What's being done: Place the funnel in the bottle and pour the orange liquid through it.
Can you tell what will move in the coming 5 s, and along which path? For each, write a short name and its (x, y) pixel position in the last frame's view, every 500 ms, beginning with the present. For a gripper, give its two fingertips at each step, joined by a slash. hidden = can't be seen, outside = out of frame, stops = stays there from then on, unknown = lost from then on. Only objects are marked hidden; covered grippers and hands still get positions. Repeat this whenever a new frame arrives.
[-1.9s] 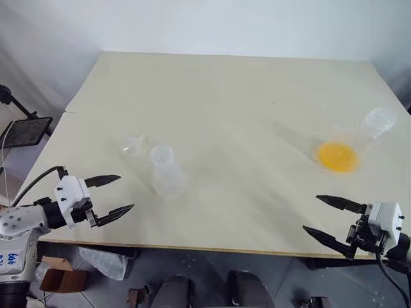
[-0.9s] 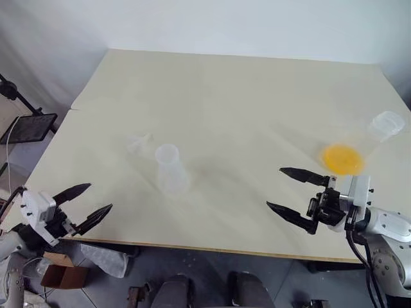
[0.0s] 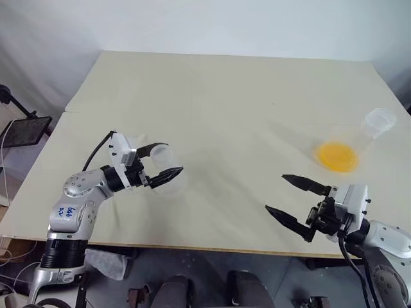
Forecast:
small frosted plastic flask: (168, 171) (170, 171) (229, 164) (254, 161) (256, 159) (250, 156) stops
left gripper: (169, 145)/(184, 167) (170, 149)/(182, 163) (237, 144)/(245, 163) (264, 141)/(271, 161) (268, 138)/(273, 163) (237, 143)/(242, 171) (173, 157)/(186, 180) (106, 176)/(129, 190) (77, 175)/(105, 185) (122, 151)/(146, 161) (143, 141)/(162, 146)
right gripper: (265, 205)/(281, 176) (268, 207)/(287, 178) (294, 221)/(322, 198) (308, 229)/(342, 210) (306, 230)/(341, 213) (297, 222)/(329, 202) (282, 209)/(308, 185) (265, 200)/(286, 173) (258, 198)/(277, 169) (259, 199)/(279, 171) (260, 198)/(281, 172)

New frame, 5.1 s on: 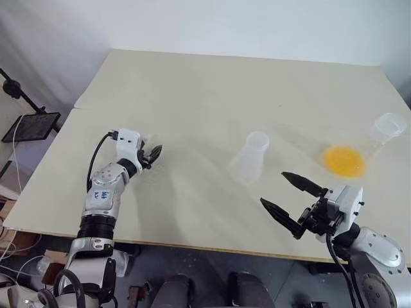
clear funnel: (141, 144) (149, 133) (223, 112) (253, 123) (256, 128) (259, 132) (259, 133) (263, 135) (258, 133) stops
left gripper: (143, 141)/(162, 145) (155, 135)/(158, 136) (218, 116)/(220, 119) (246, 127)/(246, 131) (252, 126)/(248, 137) (259, 108)/(245, 145) (225, 97)/(222, 134) (173, 135)/(181, 164) (185, 133)/(197, 162) (190, 135)/(202, 164) (191, 133)/(203, 164)
right gripper: (260, 198)/(281, 173) (263, 200)/(285, 175) (277, 207)/(303, 184) (283, 207)/(313, 186) (282, 206)/(312, 185) (285, 205)/(316, 186) (305, 203)/(340, 189) (379, 211)/(410, 209) (373, 165)/(410, 166) (367, 139)/(406, 144) (363, 131)/(399, 136)

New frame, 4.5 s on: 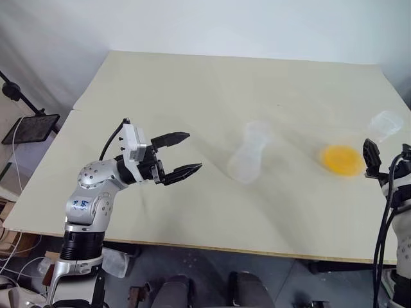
large clear bottle: (362, 144) (358, 142) (354, 140) (342, 128) (310, 121) (307, 120) (309, 114) (310, 102) (308, 94) (309, 92) (314, 90)
left gripper: (190, 135)/(202, 164) (191, 133)/(203, 164) (192, 132)/(205, 163) (193, 130)/(205, 162) (195, 131)/(207, 164) (198, 133)/(211, 165) (201, 134)/(214, 165) (203, 135)/(216, 166) (204, 133)/(218, 163) stops
right gripper: (367, 139)/(406, 144) (363, 131)/(399, 136) (360, 123)/(393, 129) (345, 107)/(372, 114) (297, 108)/(320, 96) (287, 115)/(311, 97) (277, 123)/(293, 98) (272, 120)/(284, 96) (269, 118)/(276, 96) (269, 117)/(275, 95) (274, 117)/(279, 95)

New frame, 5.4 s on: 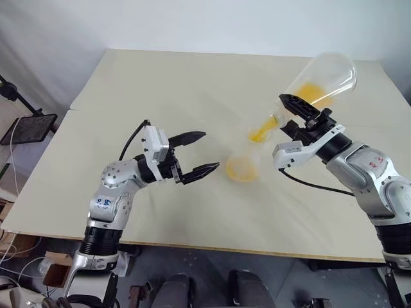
large clear bottle: (316, 89) (320, 85) (320, 82) (320, 81) (320, 81) (316, 82) (312, 83) (328, 91) (350, 104) (355, 127) (362, 145)
right gripper: (274, 117)/(279, 96) (277, 116)/(282, 93) (277, 114)/(281, 92) (277, 114)/(281, 91) (277, 114)/(281, 91) (275, 116)/(277, 93) (272, 116)/(275, 93) (299, 97)/(322, 73) (340, 86)/(372, 77) (353, 104)/(386, 99) (372, 123)/(408, 120)

